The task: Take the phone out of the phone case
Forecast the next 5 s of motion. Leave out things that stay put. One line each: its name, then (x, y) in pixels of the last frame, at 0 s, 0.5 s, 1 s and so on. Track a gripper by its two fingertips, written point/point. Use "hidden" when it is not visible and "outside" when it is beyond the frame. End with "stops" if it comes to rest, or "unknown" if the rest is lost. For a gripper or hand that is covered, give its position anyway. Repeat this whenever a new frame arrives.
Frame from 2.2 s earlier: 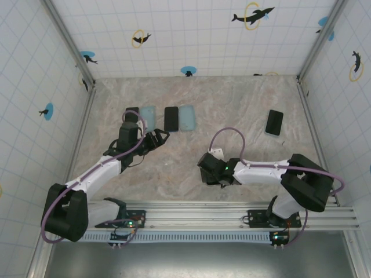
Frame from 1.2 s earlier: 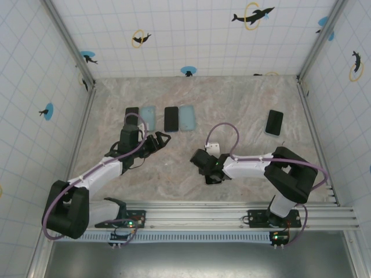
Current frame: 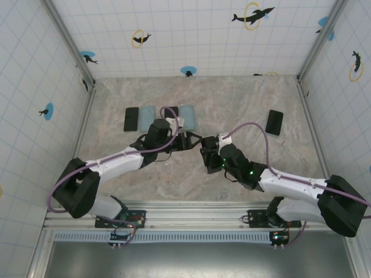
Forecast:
black phone with pink edges: (211, 155) (211, 154) (210, 154) (206, 147) (201, 131) (201, 118) (201, 116) (201, 114) (203, 114) (207, 117) (208, 119)
clear phone case with white ring: (211, 155) (211, 154) (210, 154) (206, 148) (201, 132) (201, 118) (201, 116) (201, 114) (203, 115) (206, 118) (207, 120)
robot's left gripper: (192, 141)/(201, 139) (203, 141)/(207, 141) (206, 142)/(208, 142) (202, 138)/(203, 137) (193, 121)/(194, 120) (191, 110)/(192, 109) (191, 106)/(191, 105) (191, 106)/(191, 105) (190, 106)/(190, 105) (190, 105)/(190, 104) (196, 109)/(196, 108)
robot's right gripper: (202, 150)/(216, 146) (201, 149)/(215, 145) (201, 150)/(214, 145) (200, 153)/(216, 147) (208, 150)/(219, 148) (209, 138)/(212, 138) (209, 134)/(210, 135) (209, 132)/(210, 132) (209, 132)/(209, 132) (208, 132)/(209, 132) (210, 136)/(213, 135)

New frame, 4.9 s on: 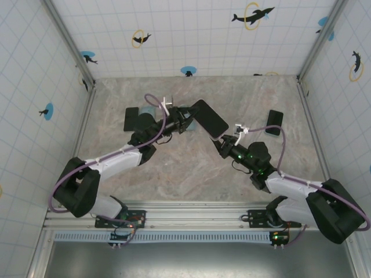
black phone with pink edges: (209, 119) (202, 118) (197, 134) (195, 138) (195, 138) (195, 138) (195, 138) (195, 138) (194, 136) stops
clear phone case with white ring: (209, 120) (202, 118) (197, 133) (195, 138) (195, 138) (195, 138) (195, 137) (195, 137) (194, 136) stops
robot's left gripper: (199, 110)/(199, 108) (197, 106)/(197, 106) (196, 121)/(196, 122) (196, 126)/(196, 127) (195, 126)/(196, 127) (195, 125)/(195, 127) (195, 125)/(195, 126) (195, 126)/(195, 127) (195, 124)/(195, 125) stops
robot's right gripper: (210, 134)/(212, 134) (209, 143)/(214, 137) (204, 154)/(205, 147) (201, 156)/(201, 152) (199, 157)/(198, 153) (200, 158)/(199, 153) (200, 157)/(199, 153) (200, 157)/(200, 155) (198, 154)/(198, 152) (198, 143)/(198, 143) (200, 155)/(201, 147)

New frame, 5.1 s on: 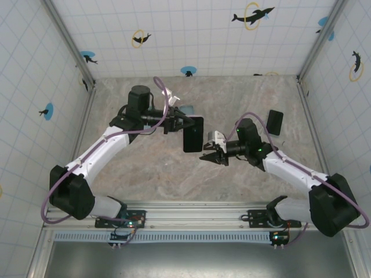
robot's right gripper: (200, 158)/(200, 149) (198, 155)/(198, 152) (197, 155)/(197, 153) (197, 154)/(197, 151) (196, 154)/(196, 151) (197, 150)/(197, 148) (196, 144)/(197, 141) (198, 154)/(198, 146) (197, 154)/(197, 150) (196, 152)/(196, 148) (195, 151)/(195, 148)

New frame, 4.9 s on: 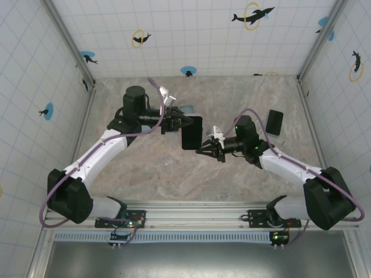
black phone with pink edges: (192, 133) (191, 128) (191, 124) (192, 120) (193, 116) (193, 116) (193, 113) (195, 112) (202, 109) (216, 103) (214, 104)
clear phone case with white ring: (192, 132) (191, 127) (191, 124) (192, 120) (193, 116) (193, 116) (193, 113) (195, 112) (202, 110) (216, 104) (214, 105)
robot's left gripper: (193, 120)/(193, 122) (192, 116)/(192, 117) (196, 121)/(196, 122) (189, 108)/(190, 109) (187, 102)/(187, 102) (186, 102)/(186, 101) (183, 101)/(183, 100) (187, 101)/(187, 100) (188, 107)/(188, 100) (200, 123)/(200, 114) (215, 125)/(214, 116)
robot's right gripper: (196, 151)/(196, 149) (196, 145)/(196, 143) (197, 132)/(197, 132) (205, 132)/(209, 125) (208, 126)/(212, 122) (205, 127)/(208, 125) (205, 121)/(206, 122) (205, 119)/(205, 120) (210, 118)/(210, 119) (222, 111)/(222, 112) (220, 114)/(221, 114)

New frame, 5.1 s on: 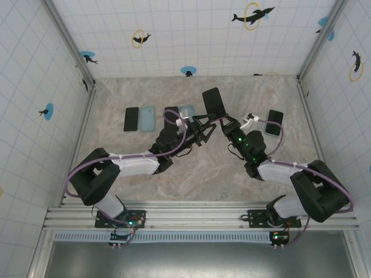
black phone with pink edges: (214, 104) (213, 104) (214, 105) (216, 109) (216, 111) (214, 115) (209, 116) stops
clear phone case with white ring: (214, 105) (213, 105) (214, 106) (216, 109) (224, 109) (236, 109) (238, 113) (231, 119) (229, 120) stops
robot's left gripper: (215, 124)/(214, 116) (217, 123)/(216, 115) (217, 123)/(216, 115) (216, 118)/(215, 114) (216, 117)/(216, 116) (213, 120)/(213, 119) (209, 120)/(209, 119) (210, 119)/(210, 118) (210, 118)/(210, 117) (208, 124)/(210, 117) (207, 127)/(210, 116)
robot's right gripper: (220, 113)/(220, 114) (219, 113)/(219, 114) (220, 115)/(220, 116) (221, 120)/(221, 120) (228, 121)/(228, 121) (244, 118)/(244, 120) (240, 120)/(241, 121) (235, 126)/(235, 127) (233, 126)/(234, 127) stops

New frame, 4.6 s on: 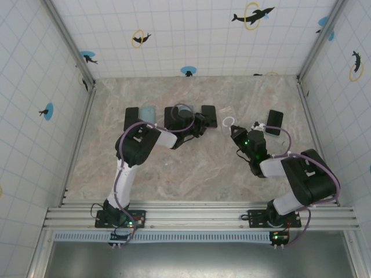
robot's left gripper: (208, 124)/(210, 117) (206, 128)/(210, 116) (205, 131)/(209, 118) (203, 133)/(207, 120) (203, 131)/(208, 118) (202, 130)/(207, 117) (197, 119)/(207, 107) stops
robot's right gripper: (232, 126)/(233, 127) (230, 126)/(231, 127) (229, 126)/(229, 127) (228, 123)/(229, 124) (225, 120)/(231, 125) (227, 120)/(236, 126) (246, 111)/(264, 119) (268, 119)/(287, 127) (267, 121)/(285, 128) (267, 122)/(282, 128) (267, 123)/(281, 128)

